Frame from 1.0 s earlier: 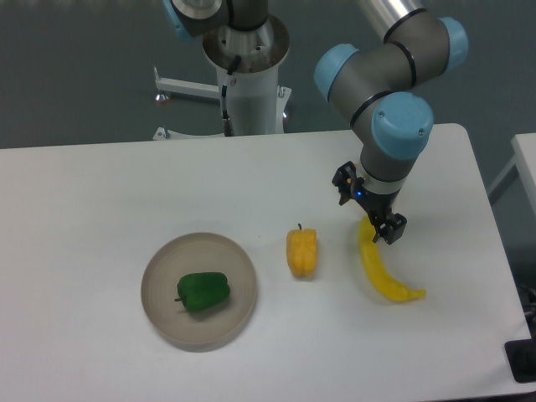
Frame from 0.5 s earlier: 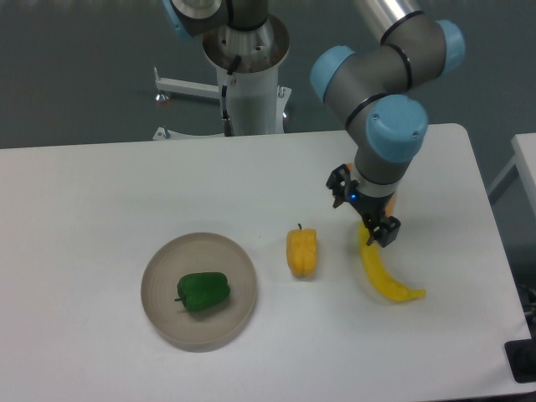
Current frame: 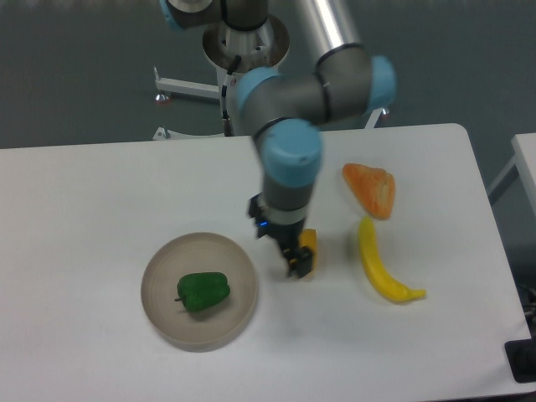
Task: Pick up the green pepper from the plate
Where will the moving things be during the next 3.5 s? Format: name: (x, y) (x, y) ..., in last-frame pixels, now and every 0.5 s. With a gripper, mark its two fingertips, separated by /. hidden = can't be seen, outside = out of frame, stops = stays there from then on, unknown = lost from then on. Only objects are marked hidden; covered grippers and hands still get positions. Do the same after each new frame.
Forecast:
green bell pepper: (204, 291) (204, 291) (204, 291) (210, 284) (245, 270) (338, 223) (375, 209) (381, 213)
gripper: (293, 269)/(264, 234) (222, 302)/(197, 267) (208, 305)/(184, 270) (195, 295)/(193, 293) (238, 276)/(235, 274) (332, 231)/(330, 229) (376, 211)/(374, 209) (381, 219)/(379, 217)

